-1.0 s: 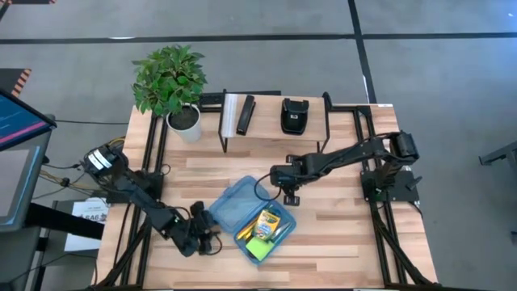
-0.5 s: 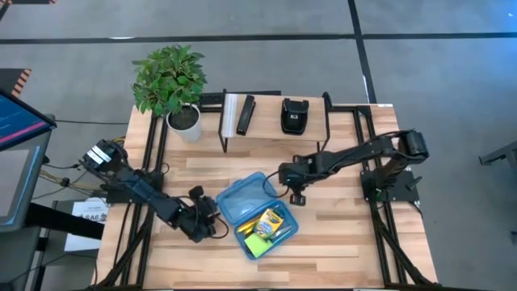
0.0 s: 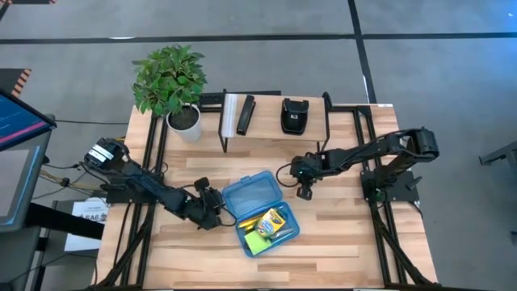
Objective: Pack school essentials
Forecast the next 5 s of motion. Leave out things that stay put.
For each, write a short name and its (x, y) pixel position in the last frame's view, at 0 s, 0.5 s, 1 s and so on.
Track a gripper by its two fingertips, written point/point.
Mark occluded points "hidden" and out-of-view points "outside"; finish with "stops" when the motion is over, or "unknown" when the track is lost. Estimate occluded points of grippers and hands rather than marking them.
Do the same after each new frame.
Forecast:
blue plastic pencil box: (261, 213) (264, 213) (266, 212) (268, 211) (269, 209) (268, 212) (269, 218) (270, 224) (267, 225) (264, 225) (262, 224)
green sticky note pad: (257, 242) (257, 240) (258, 239) (258, 238) (258, 237) (260, 238) (260, 238) (260, 238) (257, 238) (254, 237) (250, 233)
robot's left gripper: (222, 194)/(225, 202) (227, 192)/(229, 200) (233, 185)/(235, 193) (234, 178)/(237, 186) (237, 178)/(239, 186) (243, 175)/(244, 184) (244, 186)/(244, 196) (240, 209)/(238, 219) (247, 226)/(245, 236) (255, 237)/(253, 247) (251, 225)/(251, 235)
robot's right gripper: (298, 181)/(298, 180) (296, 183)/(296, 182) (296, 188)/(296, 188) (293, 187)/(293, 187) (291, 184)/(291, 184) (290, 182)/(290, 181) (293, 182)/(293, 181) (287, 190)/(287, 189) (278, 214)/(278, 214) (279, 228)/(278, 228) (275, 224)/(275, 223)

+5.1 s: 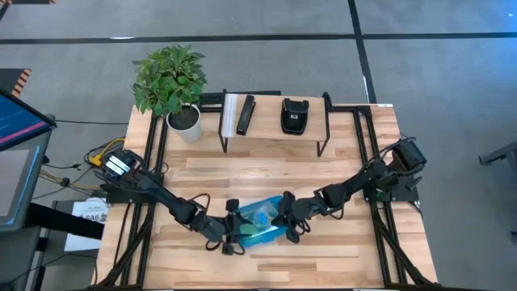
green sticky note pad: (250, 230) (252, 217) stops
robot's left gripper: (251, 221)/(251, 231) (247, 203)/(247, 212) (242, 208)/(241, 216) (221, 196)/(221, 196) (209, 164)/(209, 164) (188, 160)/(188, 160) (201, 172)/(201, 172) stops
robot's right gripper: (275, 225)/(275, 224) (275, 227)/(275, 226) (277, 217)/(277, 214) (287, 185)/(287, 182) (307, 164)/(307, 163) (322, 160)/(322, 160) stops

